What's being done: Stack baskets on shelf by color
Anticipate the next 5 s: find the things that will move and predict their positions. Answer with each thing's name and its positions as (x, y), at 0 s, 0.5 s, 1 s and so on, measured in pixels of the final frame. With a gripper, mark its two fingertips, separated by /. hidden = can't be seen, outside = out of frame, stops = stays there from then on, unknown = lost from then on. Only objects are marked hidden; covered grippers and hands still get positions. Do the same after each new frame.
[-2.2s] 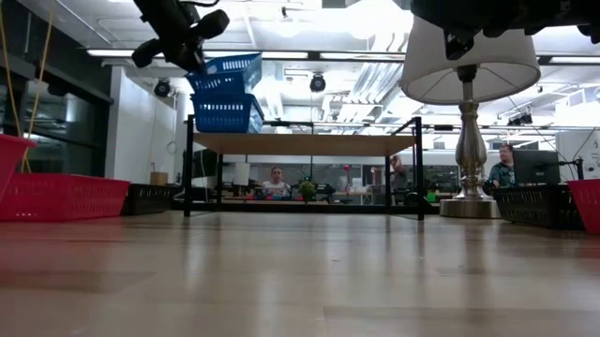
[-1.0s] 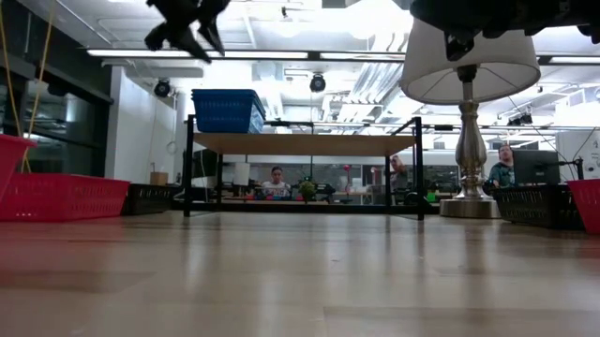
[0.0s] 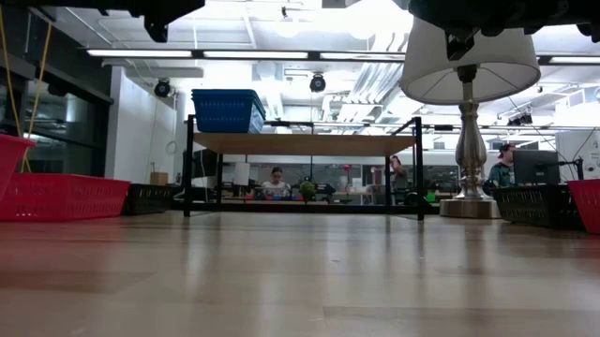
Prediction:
red plastic basket: (589, 204) (589, 204) (589, 204) (589, 204) (589, 204) (589, 204) (563, 168) (378, 63) (319, 72) (302, 112) (297, 113)
robot's left gripper: outside outside outside (172, 22)/(160, 1) (171, 21)/(160, 0) (171, 21)/(160, 1) (171, 21)/(160, 1) (171, 21)/(160, 1) (164, 8)/outside outside outside
robot's right gripper: (412, 8)/(411, 8) (412, 6)/(412, 6) (423, 9)/(418, 27) outside outside outside outside (397, 34)/(397, 34) (345, 75)/(345, 75) (334, 109)/(334, 109) (321, 104)/(321, 104)

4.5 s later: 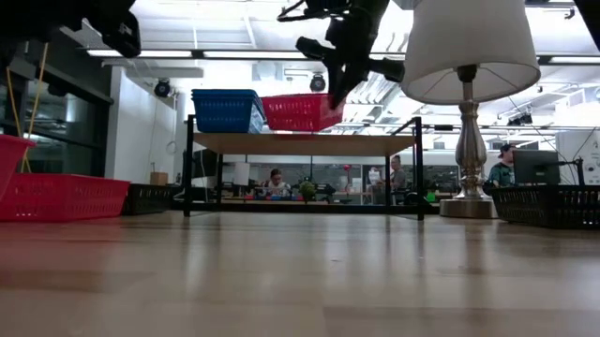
red plastic basket: (302, 112) (297, 113) (292, 114) (290, 114) stops
robot's right gripper: (334, 109)/(334, 109) (321, 104)/(321, 104) (319, 104)/(310, 99) (330, 109)/(320, 102) (368, 100)/(367, 100) (316, 65)/(316, 65) (314, 97)/(314, 97) (310, 104)/(310, 104) (315, 90)/(315, 90) (332, 109)/(332, 109) (320, 119)/(320, 119)

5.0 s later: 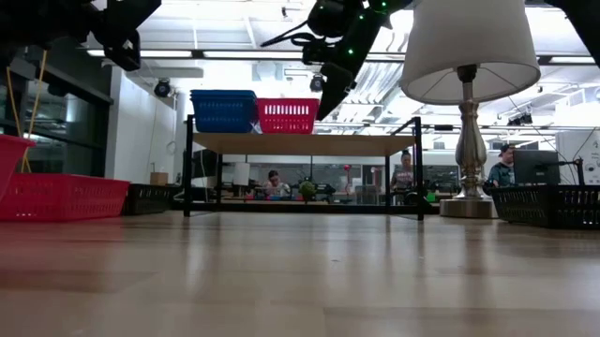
red plastic basket: (62, 197) (62, 197) (62, 197) (62, 197) (62, 197) (62, 197) (67, 188) (74, 177) (81, 167) (158, 106) (236, 46)
robot's left gripper: outside outside outside (170, 0)/outside (183, 30)/(181, 12) (133, 130)/(145, 126) (109, 173)/(124, 175) (110, 185)/(123, 187) (115, 159)/(115, 159) outside outside
robot's right gripper: (320, 119)/(320, 119) (323, 120)/(323, 120) (350, 101)/(350, 101) (390, 112)/(390, 112) (389, 42)/(389, 42) (388, 61)/(388, 61) (388, 63)/(388, 63) (388, 63)/(388, 63) (388, 63)/(388, 63) (388, 65)/(388, 65) (386, 70)/(386, 70)

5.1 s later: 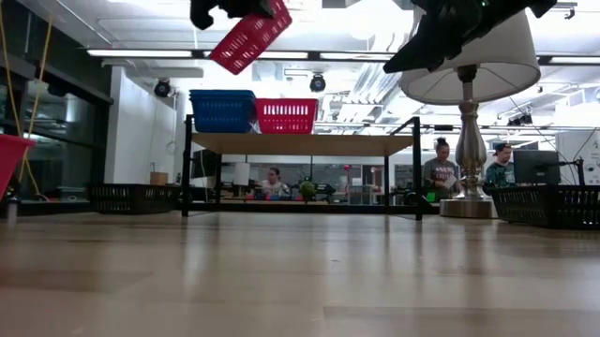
red plastic basket: (251, 34) (278, 44) (284, 80) (284, 84) (282, 111) stops
red plastic basket: (11, 161) (11, 161) (11, 161) (11, 161) (11, 161) (11, 161) (11, 161) (11, 161) (11, 161) (50, 141) (147, 92)
robot's left gripper: (274, 4)/(274, 4) (307, 17)/(307, 17) (313, 59)/(313, 59) (312, 60)/(314, 60) (308, 60)/(319, 59) (297, 6)/(307, 6) outside outside (32, 84)/outside (7, 183)/outside (84, 89)/(82, 88)
robot's right gripper: (386, 70)/(386, 70) (385, 73)/(385, 73) (386, 75)/(386, 75) (386, 75)/(386, 75) (386, 75)/(386, 75) (390, 76)/(390, 76) (392, 72)/(392, 72) (392, 64)/(391, 68) (400, 73)/(397, 85) stops

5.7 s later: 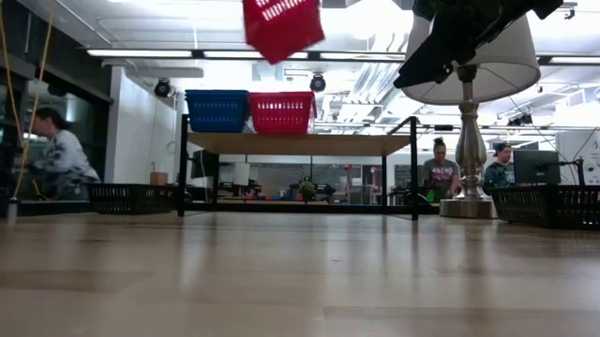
red plastic basket: (282, 23) (281, 49) (281, 67) (283, 66) (282, 68) (282, 68) (283, 101) (283, 108) stops
robot's left gripper: outside (290, 29)/(290, 29) (286, 39)/(286, 39) (290, 38)/(290, 39) (288, 39)/(287, 39) (288, 39)/(288, 40) (290, 36)/(288, 40) (288, 26)/(288, 26) outside outside outside
robot's right gripper: (401, 75)/(397, 85) (401, 75)/(397, 85) (401, 75)/(397, 85) (401, 75)/(397, 85) (401, 75)/(397, 85) (400, 76)/(397, 86) (400, 76)/(396, 86) (386, 63)/(383, 73) (327, 84)/(327, 84) (298, 104)/(298, 104) (291, 109)/(291, 109)

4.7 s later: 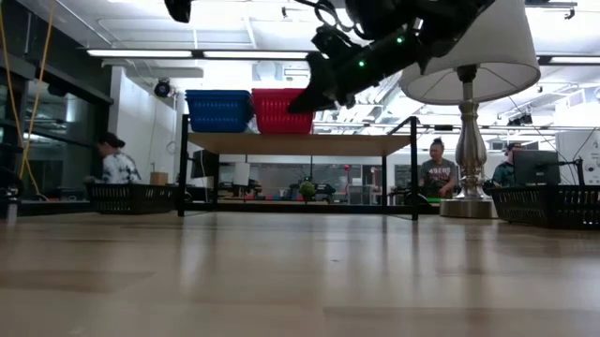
black plastic basket: (549, 206) (549, 206) (549, 206) (549, 206) (549, 206) (530, 181) (481, 120) (432, 59) (393, 63) (372, 89) (369, 108)
robot's right gripper: (291, 111)/(291, 111) (295, 106)/(295, 106) (442, 76)/(442, 76) (517, 131)/(523, 131) (497, 192)/(526, 190) (503, 197)/(521, 194) (514, 183)/(514, 183) (436, 35)/(436, 35) (361, 19)/(361, 19) (347, 75)/(347, 75) (346, 88)/(351, 89)

